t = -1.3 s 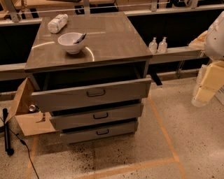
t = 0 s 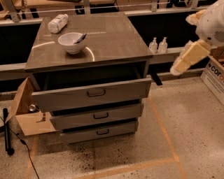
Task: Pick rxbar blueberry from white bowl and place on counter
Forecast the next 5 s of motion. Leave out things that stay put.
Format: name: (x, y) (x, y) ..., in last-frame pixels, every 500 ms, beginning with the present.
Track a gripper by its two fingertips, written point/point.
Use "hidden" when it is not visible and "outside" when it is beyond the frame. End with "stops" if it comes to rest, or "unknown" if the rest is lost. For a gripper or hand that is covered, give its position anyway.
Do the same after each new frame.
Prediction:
yellow-fingered robot gripper: (174, 72)/(187, 20) (149, 59)/(163, 19) (125, 47)/(139, 19) (118, 46)/(133, 20) (111, 45)/(127, 22) (104, 45)/(121, 23) (98, 44)/(114, 24) (91, 44)/(107, 25) (84, 44)/(98, 25) (78, 46)/(91, 23) (76, 48)/(88, 24)

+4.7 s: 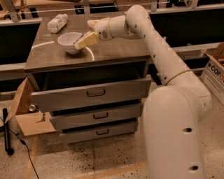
dark blue rxbar: (80, 39) (80, 39) (79, 38) (78, 37) (76, 37) (73, 34) (74, 26) (80, 20) (95, 17) (103, 21) (104, 28)
yellow-fingered robot gripper: (76, 47)/(88, 22) (76, 47)/(88, 25) (78, 44)/(86, 30) (80, 40)/(83, 33) (82, 36)/(83, 33) (78, 29)/(79, 25) (78, 20)/(79, 16) (83, 12)/(85, 9) (98, 10)/(99, 6) (106, 13)/(107, 9) (107, 17)/(114, 9)

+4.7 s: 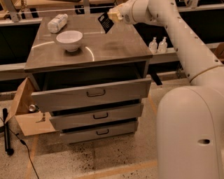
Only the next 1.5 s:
dark blue rxbar: (106, 22) (103, 32) (99, 41) (97, 48)
yellow-fingered robot gripper: (108, 14)/(110, 10) (107, 19)/(116, 8) (106, 24)/(121, 6) (105, 27)/(124, 5)

